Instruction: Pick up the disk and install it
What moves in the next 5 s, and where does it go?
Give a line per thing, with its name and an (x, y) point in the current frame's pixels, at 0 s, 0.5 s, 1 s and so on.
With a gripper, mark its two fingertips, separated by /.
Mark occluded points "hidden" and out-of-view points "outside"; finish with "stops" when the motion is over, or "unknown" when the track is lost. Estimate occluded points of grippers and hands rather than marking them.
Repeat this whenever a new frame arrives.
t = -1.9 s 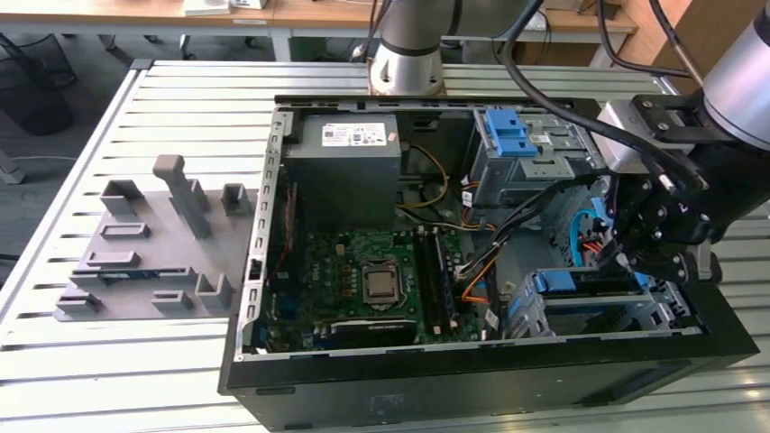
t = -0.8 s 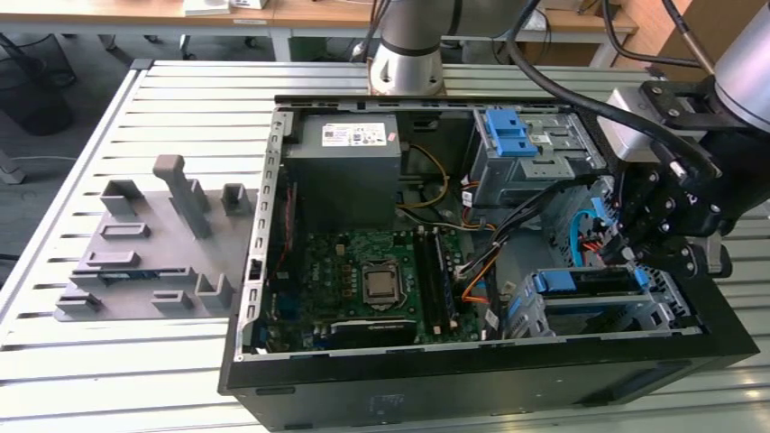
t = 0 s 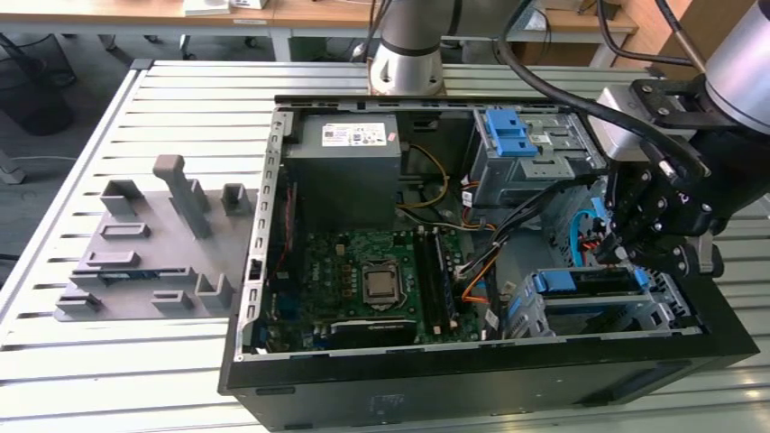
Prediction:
gripper: (607, 257)/(608, 258) (610, 254)/(610, 255) (615, 248)/(616, 248) (619, 244)/(619, 244) (619, 243)/(619, 244) (618, 243)/(619, 244) (614, 244)/(615, 244) (615, 243)/(615, 243) (617, 239)/(618, 240) stops

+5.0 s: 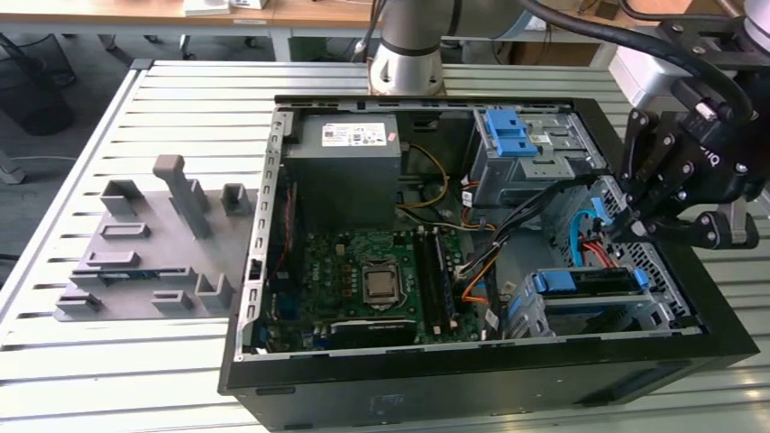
gripper: (621, 235)/(621, 236) (623, 230)/(623, 231) (620, 225)/(620, 225) (617, 217)/(617, 218) (612, 217)/(612, 218) (604, 213)/(607, 219) (597, 209)/(606, 226) (595, 213)/(603, 231) (594, 219)/(599, 229) (592, 221)/(594, 226) (590, 226)/(592, 231)

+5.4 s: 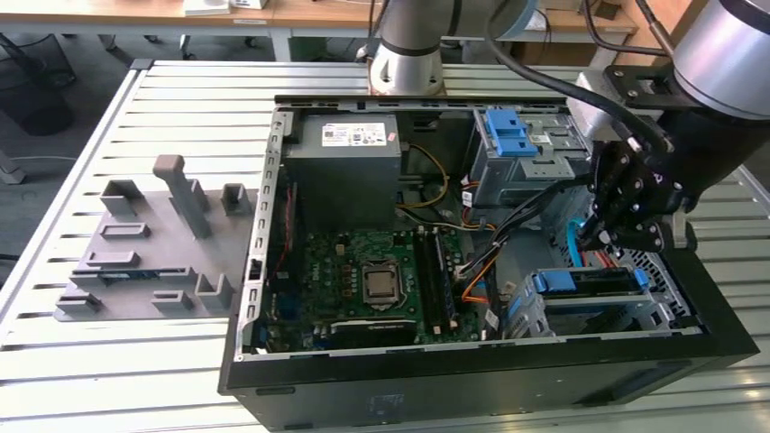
gripper: (591, 238)/(593, 243) (593, 253)/(596, 258) (594, 255)/(596, 261) (594, 257)/(596, 262) (595, 260)/(597, 265) stops

